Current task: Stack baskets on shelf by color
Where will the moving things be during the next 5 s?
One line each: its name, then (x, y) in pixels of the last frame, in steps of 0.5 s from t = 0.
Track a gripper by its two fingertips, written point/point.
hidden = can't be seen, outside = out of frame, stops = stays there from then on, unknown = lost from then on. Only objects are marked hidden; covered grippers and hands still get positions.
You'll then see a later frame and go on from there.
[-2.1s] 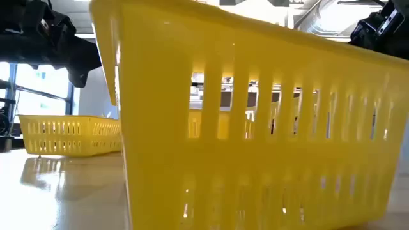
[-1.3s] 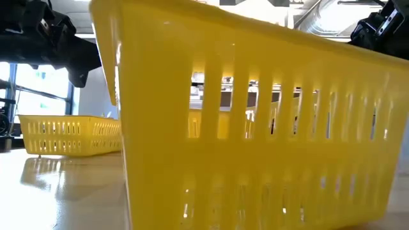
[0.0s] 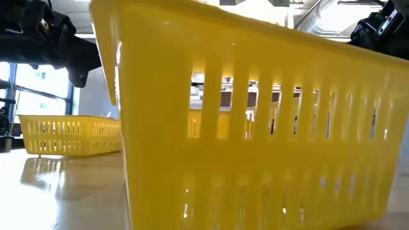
robot's right gripper: (319, 57)/(319, 58) (319, 57)/(319, 57) (319, 57)/(319, 58) (320, 38)/(320, 38) (323, 0)/(323, 0) outside outside outside outside outside outside

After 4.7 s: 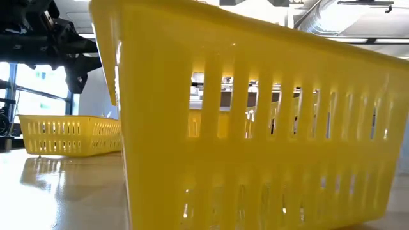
clear plastic basket: hidden hidden hidden hidden hidden (327, 16) (310, 3) (320, 11) (325, 34) (318, 59) (311, 77)
robot's right gripper: outside outside outside outside outside outside outside (328, 1)/(328, 1) (344, 42)/(344, 42) (345, 61)/(345, 61) (341, 73)/(341, 73)

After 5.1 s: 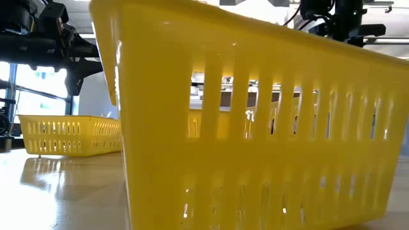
robot's left gripper: (113, 66)/(112, 57) (113, 66)/(112, 57) (113, 66)/(112, 57) (113, 66)/(112, 57) (113, 66)/(112, 57) (113, 66)/(112, 57) (113, 66)/(112, 57) (113, 66)/(113, 56) (112, 50)/(109, 38) (107, 55)/(108, 46) (78, 85)/(86, 80)
robot's right gripper: (343, 75)/(343, 75) (349, 77)/(349, 77) (346, 77)/(345, 77) (347, 77)/(345, 77) (347, 77)/(345, 77) (349, 77)/(345, 76) (352, 72)/(348, 71) (332, 50)/(334, 51) (303, 33)/(308, 36) (271, 7)/(274, 14) outside/(273, 6)

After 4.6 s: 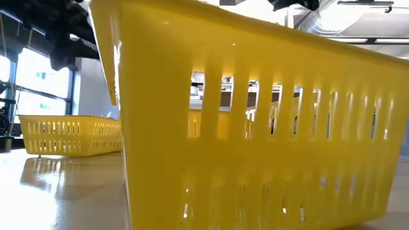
yellow slotted basket: (77, 135) (77, 135) (77, 135) (77, 135) (78, 135) hidden hidden hidden hidden (178, 75) (178, 76)
robot's left gripper: (105, 60)/(108, 50) (74, 90)/(83, 85) (66, 108)/(77, 106) (60, 128)/(72, 129) (77, 136)/(82, 136) (107, 116)/(108, 116) (141, 82)/(142, 82) (159, 56)/(159, 56) (159, 72)/(159, 72) (168, 83)/(168, 83) (167, 83)/(167, 83)
robot's right gripper: (269, 3)/(272, 10) outside/(274, 6) (277, 2)/(278, 8) (277, 2)/(278, 9) outside/(273, 7) outside/(246, 5) outside outside outside/(183, 0) (172, 38)/(171, 41) (173, 53)/(173, 55)

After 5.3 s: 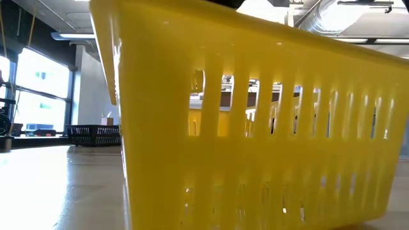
yellow slotted basket: (178, 75) (199, 61) (209, 61) (219, 61) (229, 61) (254, 32) (282, 3) (267, 33) hidden (244, 75) (243, 76)
robot's left gripper: (167, 83)/(167, 83) (185, 72)/(185, 72) (188, 72)/(188, 71) (184, 75)/(193, 68) (196, 59)/(203, 51) (191, 47)/(195, 40) (190, 47)/(194, 41) (190, 47)/(194, 41) (185, 54)/(189, 48) (169, 66)/(174, 63) (163, 70)/(169, 68)
robot's right gripper: (179, 57)/(179, 59) (194, 71)/(193, 71) (196, 70)/(196, 70) (208, 66)/(208, 66) (223, 52)/(223, 52) (232, 26)/(232, 26) (268, 6)/(268, 6) (255, 30)/(255, 30) (240, 57)/(240, 57) (237, 85)/(237, 85) (235, 86)/(235, 86)

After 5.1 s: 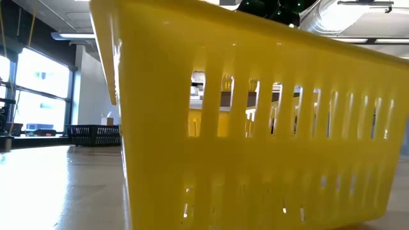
robot's left gripper: (162, 71)/(168, 68) (160, 72)/(167, 69) (162, 72)/(168, 69) (157, 74)/(163, 72) (126, 85)/(133, 84) (109, 90)/(116, 90) (106, 101)/(113, 102) (117, 95)/(125, 95) (121, 92)/(128, 92) (110, 105)/(117, 105) (108, 118)/(116, 118)
robot's right gripper: (234, 85)/(234, 85) (234, 85)/(234, 85) (233, 85)/(233, 85) (234, 78)/(234, 77) (236, 72)/(236, 72) (239, 53)/(241, 54) (236, 47)/(237, 47) (236, 47)/(237, 47) (241, 53)/(242, 53) stops

